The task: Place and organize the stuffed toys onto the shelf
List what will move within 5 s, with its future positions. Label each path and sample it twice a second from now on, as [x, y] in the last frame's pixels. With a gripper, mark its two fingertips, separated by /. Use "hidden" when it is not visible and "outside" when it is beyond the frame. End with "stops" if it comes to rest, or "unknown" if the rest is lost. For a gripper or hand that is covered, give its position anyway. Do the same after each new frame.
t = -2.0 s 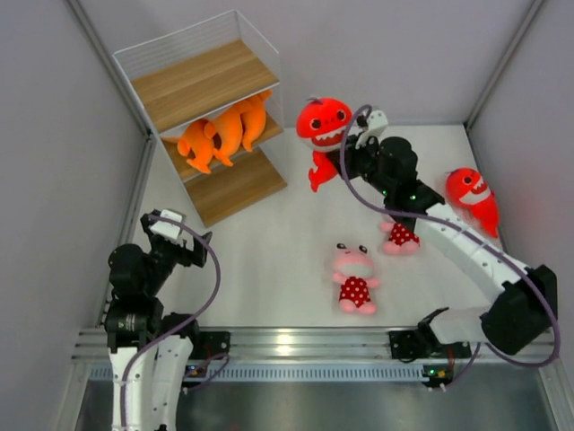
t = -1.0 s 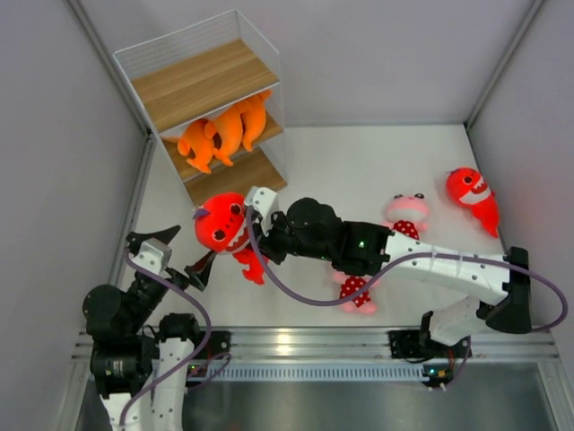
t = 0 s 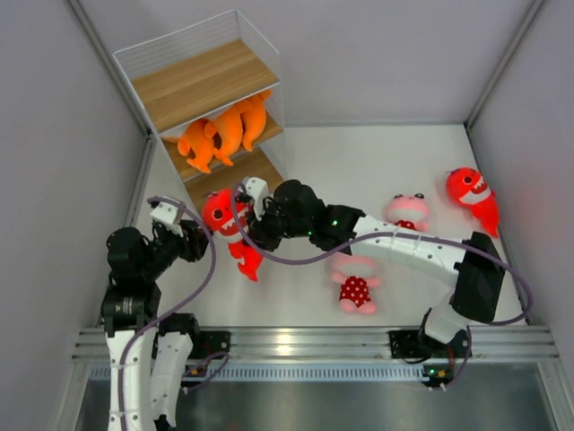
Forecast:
red shark plush: [231, 226] [236, 226] [239, 228] [242, 221] [249, 210] [251, 195] [249, 180] [254, 180] [256, 177] [252, 168] [253, 170]
robot's left gripper: [200, 222]/[214, 228] [209, 215]/[231, 239] [227, 226]/[227, 227] [226, 219]/[227, 220] [181, 208]/[210, 219] [148, 221]/[182, 222] [140, 231]/[174, 228] [138, 233]/[172, 228] [145, 240]/[176, 235] [139, 239]/[170, 232] [138, 238]/[170, 231]
robot's right gripper: [244, 239]/[245, 238] [251, 237]/[252, 236] [249, 240]/[251, 237] [251, 252]/[255, 248] [262, 235]/[264, 234] [265, 214]/[267, 213] [257, 203]/[270, 201] [261, 204]/[275, 203] [267, 198]/[269, 198] [252, 178]/[263, 178] [257, 190]/[284, 186]

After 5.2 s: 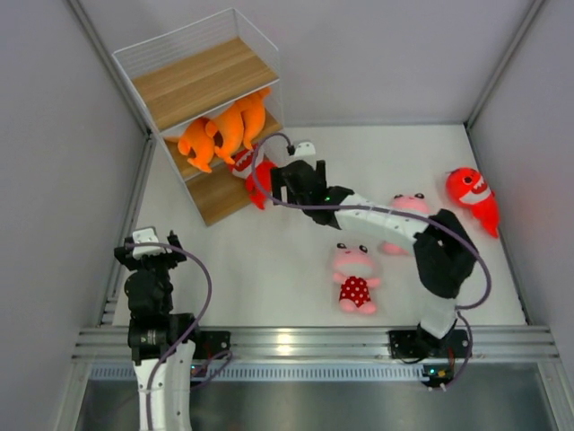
red shark plush: [474, 197] [474, 197] [474, 197] [466, 190] [451, 181] [431, 165] [412, 143] [353, 129] [320, 155] [287, 178] [253, 198]
robot's left gripper: [138, 239]/[170, 231] [140, 238]/[172, 231] [141, 237]/[173, 231] [144, 237]/[176, 232] [147, 237]/[178, 232] [147, 236]/[179, 232] [143, 237]/[175, 231] [130, 232]/[165, 228] [115, 251]/[150, 244] [114, 256]/[148, 248] [114, 258]/[149, 249]
robot's right gripper: [279, 189]/[310, 184] [425, 163]/[454, 180] [481, 197]/[503, 218] [472, 206]/[502, 219] [446, 202]/[473, 206] [437, 199]/[440, 199] [426, 163]/[427, 163] [374, 158]/[375, 157] [339, 190]/[341, 190] [320, 201]/[322, 200] [274, 223]/[275, 223]

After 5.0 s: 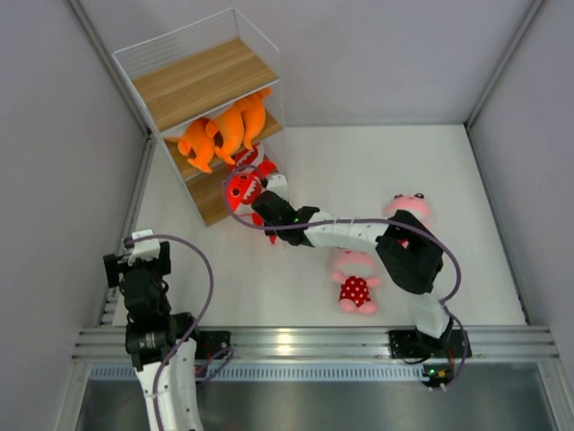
red shark plush: [250, 199] [222, 196] [215, 196] [214, 194] stops
pink frog plush in polka-dot dress: [355, 278] [355, 278] [355, 278] [355, 278] [355, 278] [355, 278] [356, 278] [350, 234] [340, 170] [249, 29] [228, 26]
robot's left gripper: [114, 258]/[149, 249] [116, 257]/[151, 249] [116, 256]/[151, 249] [117, 256]/[152, 248] [118, 256]/[152, 248] [118, 256]/[152, 248] [118, 255]/[153, 248] [120, 254]/[154, 248] [121, 254]/[155, 248] stops
robot's right gripper: [270, 222]/[271, 222] [238, 221]/[240, 221] [221, 216]/[239, 212] [226, 216]/[227, 216] [207, 206]/[225, 205] [238, 222]/[261, 218] [336, 252]/[363, 253] [358, 264]/[358, 264] [349, 167]/[350, 167] [257, 10]/[259, 9] [221, 42]/[223, 41]

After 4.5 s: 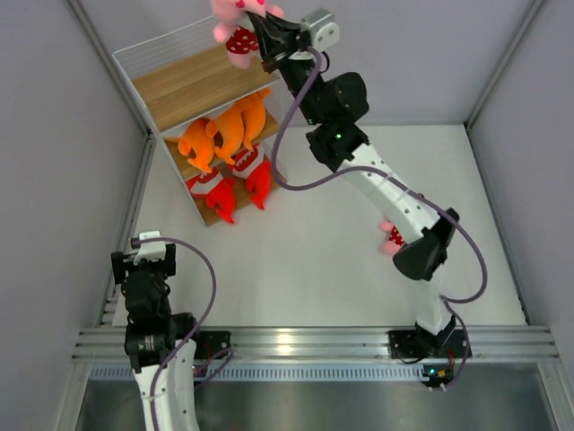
pink frog plush in polka-dot dress: [241, 20] [227, 27] [232, 27] [253, 26] [241, 49] [220, 67] [211, 75] [206, 65] [190, 44] [170, 38] [156, 36]
robot's left gripper: [123, 254]/[156, 248] [126, 252]/[159, 248] [139, 208]/[170, 215] [139, 114]/[183, 140] [165, 72]/[194, 91] [186, 78]/[213, 103] [192, 77]/[193, 78] [188, 67]/[188, 67] [169, 43]/[169, 43] [150, 38]/[150, 38] [137, 39]/[137, 39]
robot's right gripper: [250, 9]/[252, 8] [222, 40]/[223, 40] [235, 26]/[236, 25] [266, 26]/[267, 25] [253, 50]/[254, 49] [224, 74]/[225, 73] [216, 80]/[218, 79] [207, 80]/[218, 73] [198, 99]/[236, 76] [218, 112]/[256, 91] [221, 114]/[259, 94]

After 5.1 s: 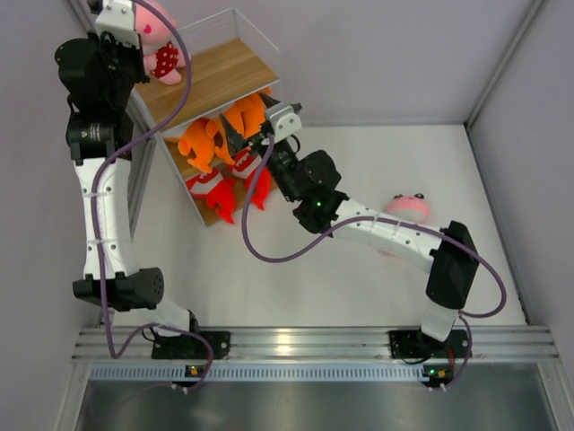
pink frog plush in polka-dot dress: [155, 37] [144, 42] [141, 43] [131, 45] [123, 46] stops
pink frog plush in polka-dot dress: [405, 223] [405, 223] [405, 223] [405, 223] [405, 223] [405, 223] [394, 210] [374, 188] [308, 158] [253, 134] [251, 129]
robot's left gripper: [135, 40]/[135, 40] [125, 41]/[125, 41] [116, 48]/[130, 50] [97, 48]/[133, 51] [89, 45]/[127, 49] [96, 69]/[134, 74] [127, 87]/[159, 94] [172, 117]/[190, 124] [226, 145]/[242, 159] [227, 130]/[243, 150] [232, 120]/[237, 127]
robot's right gripper: [221, 114]/[259, 94] [220, 116]/[257, 96] [222, 114]/[260, 94] [222, 114]/[260, 94] [233, 124]/[271, 105] [401, 145]/[437, 151] [405, 217]/[410, 218] [375, 181]/[376, 180] [308, 141]/[309, 141] [260, 137]/[261, 136] [258, 134]/[259, 133]

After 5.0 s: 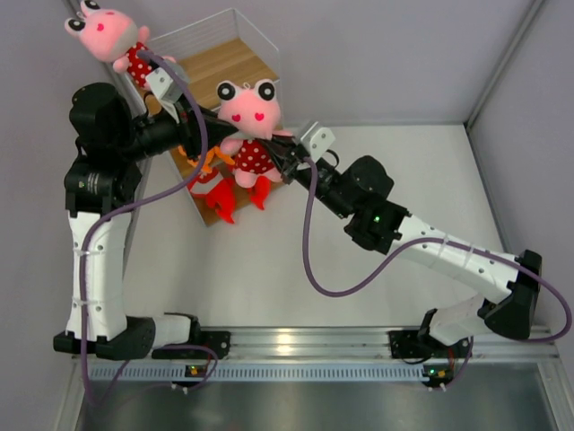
pink frog plush in polka-dot dress: [250, 128] [239, 79] [210, 36] [201, 28] [193, 22] [192, 22] [188, 24] stops
robot's left gripper: [234, 122]/[235, 124] [219, 82]/[219, 82] [197, 38]/[197, 38] [184, 26]/[184, 26] [167, 22]/[187, 26] [157, 19]/[191, 27] [147, 16]/[184, 25] [136, 13]/[177, 24] [147, 119]/[185, 138] [167, 245]/[198, 263] [155, 258]/[188, 267]
robot's right gripper: [257, 134]/[258, 133] [235, 134]/[270, 106] [260, 144]/[296, 119] [264, 152]/[300, 129] [263, 153]/[299, 129] [261, 155]/[296, 131] [259, 158]/[294, 133] [259, 161]/[293, 136] [313, 151]/[350, 140] [367, 184]/[404, 183] [371, 198]/[405, 199]

